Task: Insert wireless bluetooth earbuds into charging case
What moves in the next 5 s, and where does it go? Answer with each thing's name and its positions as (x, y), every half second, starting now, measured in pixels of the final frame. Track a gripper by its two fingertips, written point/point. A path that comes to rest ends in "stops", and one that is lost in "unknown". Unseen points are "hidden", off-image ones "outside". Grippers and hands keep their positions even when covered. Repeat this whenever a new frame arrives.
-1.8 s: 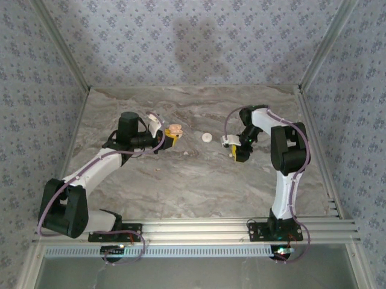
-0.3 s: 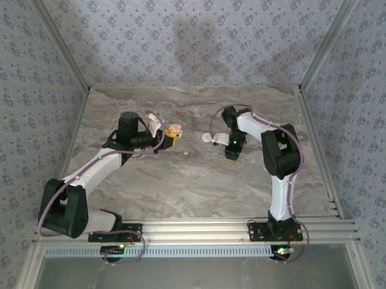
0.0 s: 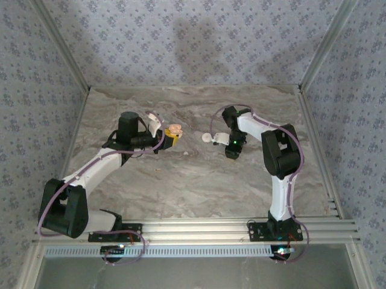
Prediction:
pink charging case: (176, 130) (176, 130) (182, 131) (190, 131) (197, 131) (201, 130) stops
pink earbud: hidden hidden hidden hidden (219, 126) (214, 126) (211, 126) stops
robot's left gripper: (175, 135)/(177, 138) (175, 135)/(177, 138) (181, 136)/(183, 139) (190, 135)/(192, 138) (197, 136)/(199, 139) (202, 132)/(204, 136) stops
robot's right gripper: (232, 158)/(234, 152) (232, 156)/(234, 152) (228, 152)/(230, 149) (220, 140)/(222, 137) (218, 127)/(221, 124) (213, 126)/(215, 123) (210, 130)/(212, 126) (209, 129)/(211, 126) (209, 128)/(211, 125) (208, 130)/(210, 127) (208, 132)/(210, 127)

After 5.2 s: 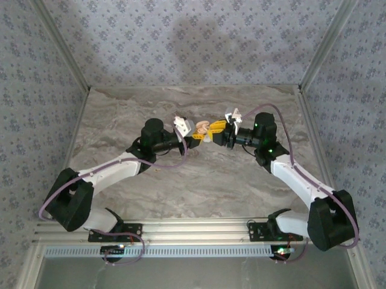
pink charging case: (203, 128) (202, 129) (200, 130) (200, 130) (199, 130) (199, 130) (194, 130) (190, 129) (187, 129) stops
pink earbud: (208, 128) (206, 129) (203, 130) (202, 131) (201, 131) (201, 131) (209, 139) (217, 148) (223, 162) hidden hidden
robot's left gripper: (202, 131)/(204, 135) (200, 132)/(202, 136) (198, 134)/(200, 138) (198, 134)/(200, 138) (198, 134)/(200, 138) (197, 134)/(199, 138) (197, 134)/(199, 137) (188, 133)/(190, 136) (185, 134)/(188, 137) stops
robot's right gripper: (208, 132)/(211, 127) (207, 133)/(210, 127) (205, 135)/(209, 130) (203, 135)/(207, 129) (201, 134)/(203, 130) (202, 132)/(203, 131) (210, 131)/(210, 130) (220, 148)/(220, 148) (226, 166)/(226, 166) (227, 176)/(228, 176) (225, 175)/(232, 177)

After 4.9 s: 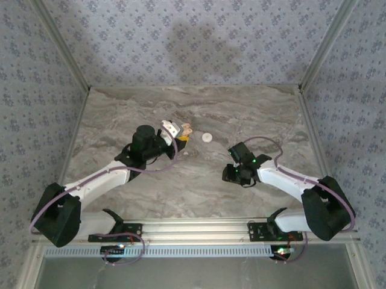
pink charging case: (186, 129) (184, 129) (182, 129) (182, 129) (182, 129) (185, 129) (190, 125) (192, 127) (194, 128) stops
pink earbud: hidden (226, 178) (226, 178) (226, 178) (225, 174) (223, 158) hidden hidden hidden (202, 128) (201, 129)
robot's left gripper: (184, 134)/(187, 137) (183, 134)/(185, 137) (180, 134)/(183, 137) (179, 134)/(182, 137) (179, 134)/(182, 137) (183, 135)/(186, 138) (191, 130)/(193, 133) (194, 133)/(196, 136) stops
robot's right gripper: (226, 178)/(233, 180) (225, 172)/(233, 174) (224, 176)/(232, 177) (223, 176)/(230, 178) (225, 176)/(229, 177) (222, 146)/(226, 147) (213, 126)/(217, 126) (204, 123)/(207, 122) (202, 125)/(205, 124) stops

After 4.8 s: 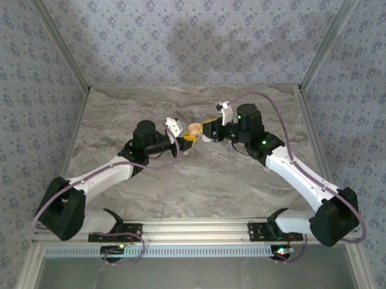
robot's right gripper: (201, 126)/(204, 125) (200, 128)/(203, 126) (200, 129)/(203, 127) (203, 128)/(207, 126) (202, 132)/(205, 130) (201, 130)/(205, 128) (200, 131)/(204, 129) (198, 133)/(206, 128) (208, 128)/(215, 120) (209, 134)/(211, 123) (206, 138)/(207, 128)

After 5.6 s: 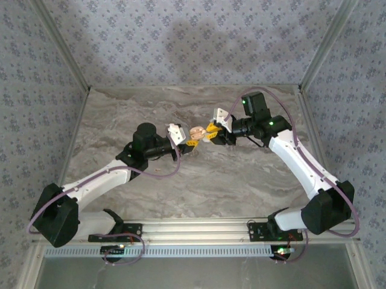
pink charging case: (197, 133) (196, 132) (195, 130) (195, 129) (196, 129) (195, 128) (195, 128) (182, 122) (158, 114) (137, 115) (128, 118)
pink earbud: (200, 132) (199, 132) (198, 131) (198, 130) (199, 129) (198, 129) (198, 129) (185, 122) (161, 115) (140, 114) (130, 117)
robot's left gripper: (196, 136)/(198, 140) (195, 135)/(197, 139) (194, 134)/(196, 138) (194, 133)/(196, 137) (194, 133)/(196, 137) (194, 132)/(196, 136) (194, 132)/(196, 136) (185, 127)/(187, 130) (158, 118)/(162, 119) (137, 120)/(141, 120) (128, 124)/(131, 124)
robot's right gripper: (207, 138)/(207, 131) (207, 137)/(207, 133) (204, 138)/(204, 135) (202, 139)/(202, 136) (209, 140)/(210, 134) (204, 136)/(205, 132) (201, 135)/(201, 132) (200, 137)/(201, 130) (182, 142)/(187, 138) (164, 146)/(172, 145) (152, 165)/(158, 158)

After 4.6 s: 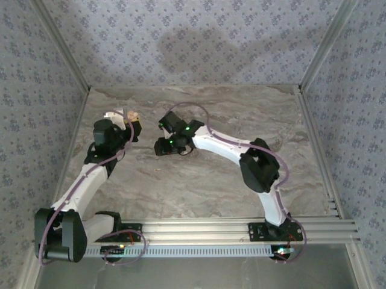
pink charging case: (133, 116) (126, 119) (124, 120) (124, 122) (125, 123) (127, 123) stops
pink earbud: (135, 115) (128, 118) (126, 119) (126, 120) (127, 122) (130, 122) (132, 122) stops
pink earbud: (157, 170) (157, 170) (157, 170) (157, 170) hidden hidden hidden hidden (197, 178) stops
robot's left gripper: (134, 121)/(138, 121) (127, 124)/(131, 124) (125, 126)/(129, 125) (126, 127)/(129, 126) (126, 128)/(130, 127) (127, 128)/(131, 127) (130, 128)/(134, 127) stops
robot's right gripper: (159, 152)/(167, 151) (156, 166)/(159, 158) (158, 172)/(155, 163) (158, 173)/(156, 165) (157, 173)/(155, 168) (168, 175)/(168, 171) (196, 181)/(198, 175) (193, 171)/(201, 166) (193, 173)/(202, 168) (192, 176)/(200, 172) (194, 179)/(200, 176)

